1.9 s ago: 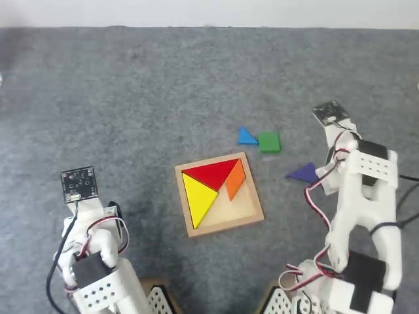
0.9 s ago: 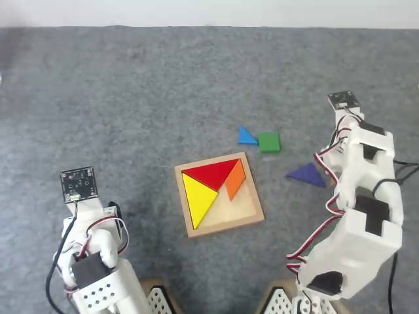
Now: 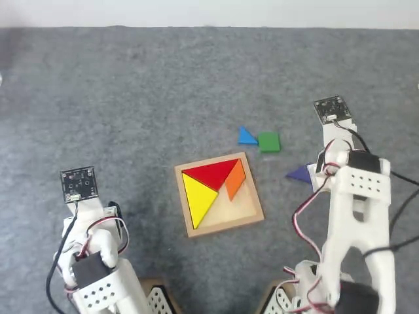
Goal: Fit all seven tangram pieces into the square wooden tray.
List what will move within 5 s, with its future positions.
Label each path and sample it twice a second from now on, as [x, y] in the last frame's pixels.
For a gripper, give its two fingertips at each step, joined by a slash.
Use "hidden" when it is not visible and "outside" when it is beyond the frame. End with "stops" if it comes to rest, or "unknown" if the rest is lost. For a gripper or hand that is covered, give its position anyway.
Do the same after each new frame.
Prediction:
right gripper: [323, 179]/[342, 174] [323, 175]/[341, 170] [322, 171]/[340, 165] [321, 166]/[339, 161] [331, 168]/[346, 164] [340, 168]/[351, 165] [324, 160]/[336, 157] [259, 165]/[268, 160] [234, 191]/[232, 183] [220, 204]/[213, 195] [222, 199]/[217, 188]

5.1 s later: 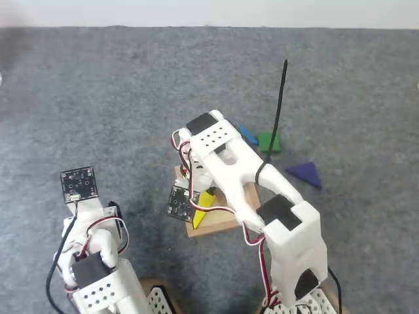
right gripper: [221, 198]/[217, 187] [220, 205]/[219, 189] [221, 191]/[212, 178] [222, 198]/[225, 190] [225, 199]/[232, 193] [229, 195]/[237, 190] [232, 186]/[239, 181] [233, 191]/[241, 186] [227, 197]/[234, 192] [223, 182]/[230, 177] [230, 184]/[238, 182]

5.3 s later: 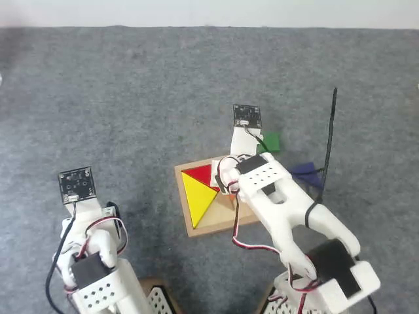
orange parallelogram: [236, 183] [237, 186] [237, 187] [240, 192] [243, 197] [244, 198] [244, 199] hidden hidden [240, 195] [236, 183]
right gripper: [234, 186]/[242, 186] [239, 187]/[247, 186] [232, 184]/[240, 183] [236, 185]/[243, 185] [239, 186]/[247, 187] [239, 186]/[247, 187] [237, 186]/[245, 187] [228, 190]/[236, 190] [216, 196]/[224, 195] [224, 183]/[232, 183] [236, 173]/[244, 173]

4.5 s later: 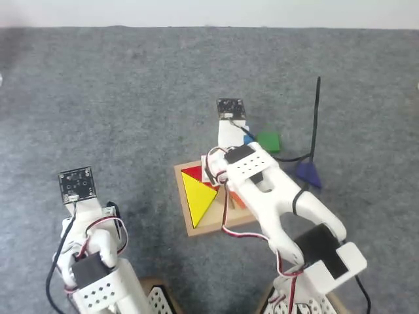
small brown triangle: [226, 198] [225, 198] [225, 198] [225, 197] [225, 197] [228, 196] [234, 194] hidden hidden [234, 194] [234, 194]
orange parallelogram: [240, 195] [236, 183] [235, 182] [235, 181] [236, 181] [239, 181] [246, 180] hidden hidden hidden [246, 180]
square wooden tray: [218, 193] [218, 193] [218, 193] [218, 193] [219, 193] [222, 193] [228, 192] stops
right gripper: [224, 183]/[232, 183] [236, 173]/[244, 173] [234, 180]/[242, 180] [232, 185]/[240, 186] [236, 183]/[244, 184] [239, 181]/[247, 182] [232, 186]/[241, 186] [219, 195]/[227, 194] [219, 193]/[227, 191] [222, 180]/[230, 179] [255, 176]/[264, 175]

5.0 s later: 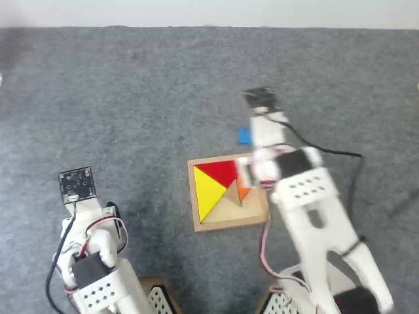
right gripper: [255, 176]/[264, 175] [295, 195]/[304, 193] [297, 198]/[306, 196] [299, 201]/[308, 200] [311, 182]/[322, 178] [287, 155]/[305, 150] [265, 146]/[287, 141] [265, 145]/[286, 142] [264, 144]/[286, 141] [262, 145]/[284, 141] [246, 172]/[265, 163]

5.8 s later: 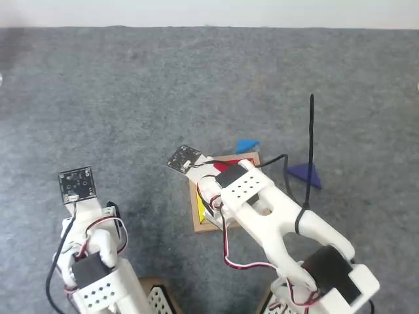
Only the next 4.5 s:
right gripper: [221, 215]/[236, 198] [227, 208]/[243, 192] [228, 206]/[242, 193] [225, 209]/[233, 201] [223, 209]/[230, 201] [202, 213]/[208, 205] [234, 200]/[241, 193] [243, 206]/[251, 200] [230, 200]/[238, 194] [221, 201]/[228, 195]

